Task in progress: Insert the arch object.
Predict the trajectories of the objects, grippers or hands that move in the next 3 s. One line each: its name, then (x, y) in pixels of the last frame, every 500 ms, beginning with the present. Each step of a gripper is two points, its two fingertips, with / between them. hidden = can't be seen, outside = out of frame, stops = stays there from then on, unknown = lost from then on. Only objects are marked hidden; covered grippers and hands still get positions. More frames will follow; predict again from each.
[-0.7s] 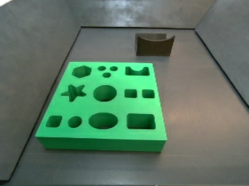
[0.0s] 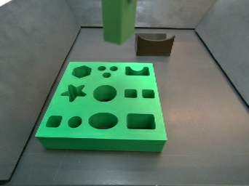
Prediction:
green arch block: (119, 10) (122, 26) (127, 36) (135, 42) (142, 47) (141, 53) (140, 67)
robot gripper: (130, 2)/(111, 0) (131, 22)/(116, 17) (133, 35)/(124, 28) (137, 42)/(133, 35) (143, 47)/(142, 40) (142, 54)/(141, 47) (140, 69)/(140, 61)

